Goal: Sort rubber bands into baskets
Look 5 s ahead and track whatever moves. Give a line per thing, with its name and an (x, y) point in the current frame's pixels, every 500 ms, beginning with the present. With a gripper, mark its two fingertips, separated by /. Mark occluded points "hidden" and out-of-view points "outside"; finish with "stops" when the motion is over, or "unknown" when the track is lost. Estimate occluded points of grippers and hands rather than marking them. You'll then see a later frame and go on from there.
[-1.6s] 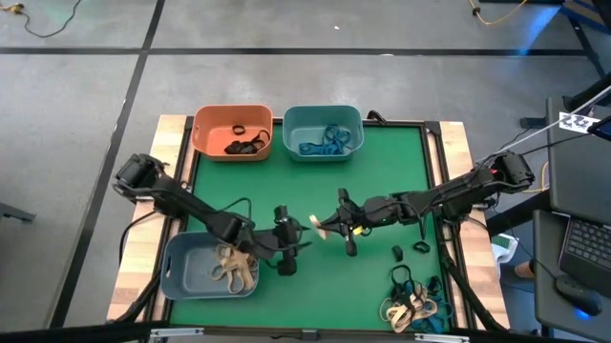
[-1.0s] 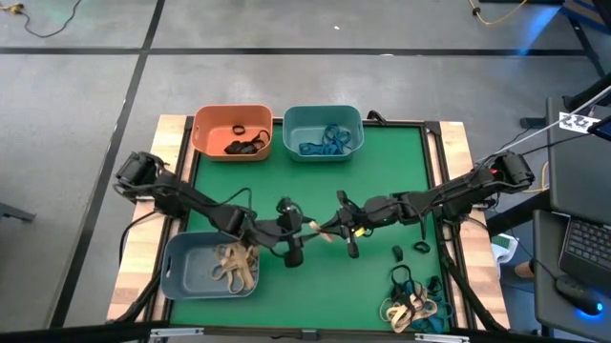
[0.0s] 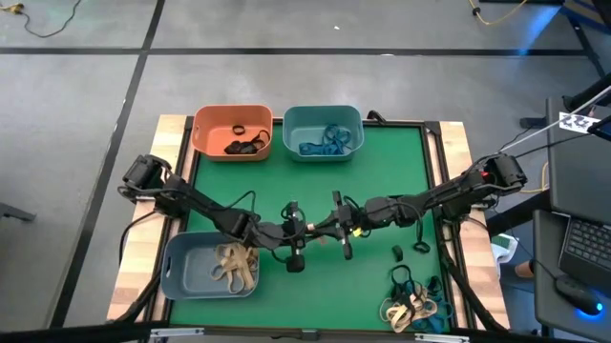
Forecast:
beige rubber band: (317, 233) (284, 239) (250, 246) (242, 254) (241, 262) stops
small black rubber band: (397, 253) (397, 253) (397, 253) (397, 253) (397, 253) (397, 253) hidden hidden hidden hidden (327, 240)
robot's left gripper: (322, 234)/(322, 235) (306, 244)/(306, 244) (258, 248)/(258, 249) (224, 262)/(224, 262) (217, 259)/(218, 267) (254, 227)/(255, 238) (264, 230)/(264, 241) (268, 222)/(269, 232) (269, 220)/(270, 230) (283, 227)/(283, 237) (309, 236)/(309, 246)
robot's right gripper: (311, 231)/(311, 230) (316, 245)/(312, 232) (316, 246)/(313, 232) (317, 246)/(313, 233) (318, 246)/(315, 233) (317, 246)/(314, 233) (357, 254)/(359, 244) (397, 259)/(405, 252) (399, 256)/(403, 252) (352, 243)/(352, 243) (328, 239)/(328, 239)

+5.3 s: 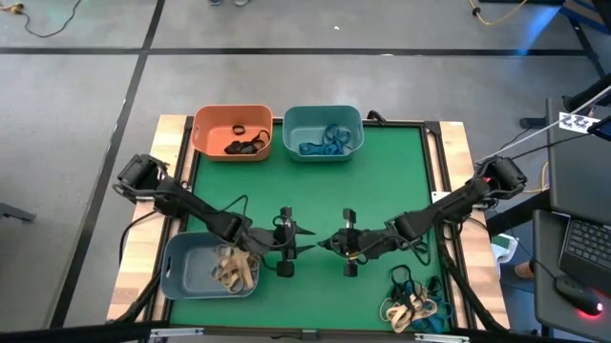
small black rubber band: (322, 244) (320, 244) (319, 243) (300, 220) (269, 181) (259, 145) hidden hidden hidden hidden hidden
robot's left gripper: (315, 236)/(315, 246) (319, 237)/(318, 247) (319, 242)/(319, 242) (303, 224)/(303, 225) (267, 178)/(268, 179) (245, 147)/(246, 149) (234, 134)/(239, 138) (244, 154)/(249, 160) (238, 169)/(243, 175) (242, 179)/(247, 184) (241, 175)/(246, 180)

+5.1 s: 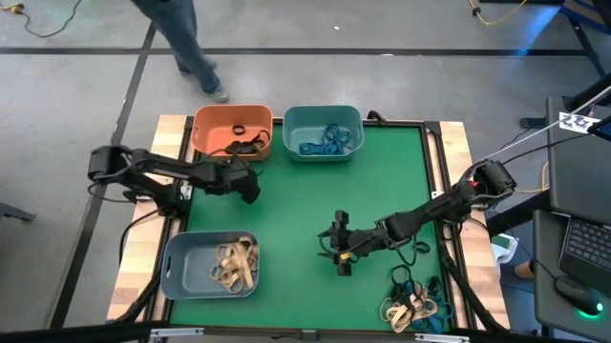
robot's left gripper: (240, 176)/(245, 180) (241, 179)/(243, 182) (256, 187)/(256, 187) (250, 186)/(251, 187) (228, 179)/(236, 184) (226, 178)/(234, 181) (233, 177)/(234, 177) (250, 171)/(250, 172) (248, 141)/(249, 142) (243, 145)/(249, 150) (261, 164)/(266, 171)

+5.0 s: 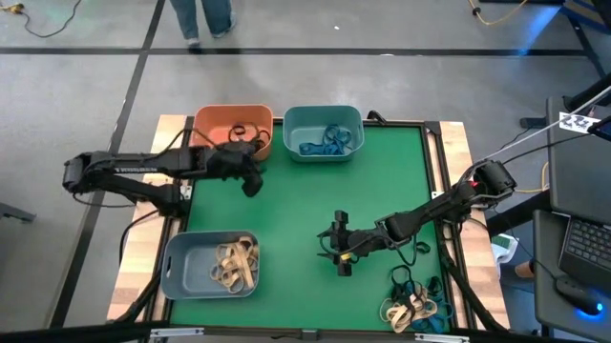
long black rubber band: (403, 295) (403, 295) (403, 295) (403, 295) (403, 295) (401, 293) (387, 278) (355, 251) (333, 239) (321, 238) (321, 239)
robot's left gripper: (261, 164)/(266, 171) (274, 198)/(276, 207) (274, 214)/(274, 223) (275, 210)/(276, 219) (275, 208)/(276, 218) (275, 208)/(276, 218) (275, 206)/(276, 215) (284, 208)/(285, 217) (293, 208)/(294, 221) (308, 216)/(309, 231) (316, 222)/(316, 237)
robot's right gripper: (318, 255)/(318, 238) (317, 254)/(317, 237) (344, 276)/(341, 259) (389, 293)/(391, 278) (401, 272)/(407, 259) (400, 264)/(401, 263) (379, 255)/(379, 254) (351, 236)/(351, 235) (333, 223)/(333, 222) (320, 223)/(320, 222) (316, 230)/(316, 229)

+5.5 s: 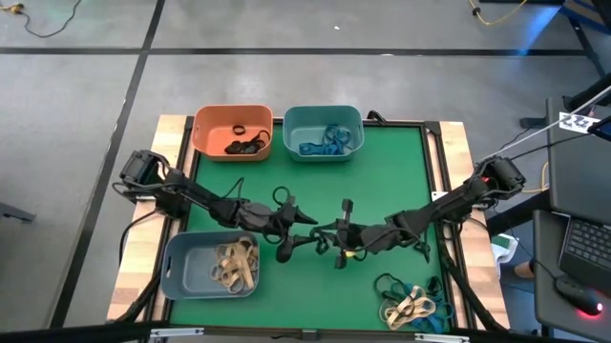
long black rubber band: (320, 240) (316, 243) (313, 243) (317, 243) (324, 243) (303, 220) (270, 180) (244, 149) (243, 151) stops
robot's left gripper: (317, 225)/(316, 240) (317, 231)/(315, 246) (316, 235)/(315, 242) (316, 238)/(316, 239) (315, 236)/(315, 236) (306, 217)/(306, 217) (271, 158)/(272, 159) (238, 124)/(240, 125) (230, 128)/(234, 131) (223, 142)/(230, 147) (227, 152)/(233, 158)
robot's right gripper: (314, 230)/(314, 229) (308, 232)/(308, 231) (306, 235)/(306, 234) (305, 237)/(305, 233) (315, 241)/(316, 224) (319, 240)/(320, 224) stops

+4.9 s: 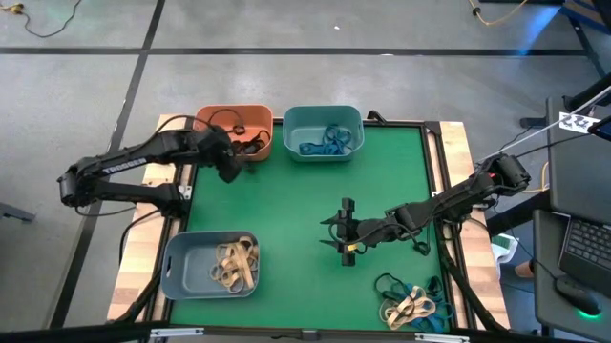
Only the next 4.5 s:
small black rubber band: (421, 247) (421, 247) (421, 247) hidden hidden hidden (364, 237) (351, 230) (336, 225) (326, 226)
robot's left gripper: (225, 155)/(231, 161) (251, 169)/(255, 175) (262, 189)/(265, 196) (266, 191)/(268, 198) (267, 195)/(270, 202) (267, 192)/(270, 199) (274, 192)/(276, 200) (293, 202)/(294, 211) (311, 219)/(311, 227) (319, 226)/(319, 234)
robot's right gripper: (320, 241)/(321, 224) (332, 248)/(332, 232) (396, 250)/(401, 236) (414, 262)/(419, 248) (423, 257)/(429, 244) (423, 246)/(424, 244) (384, 243)/(384, 242) (350, 232)/(351, 232) (327, 229)/(327, 228) (322, 228)/(322, 227)

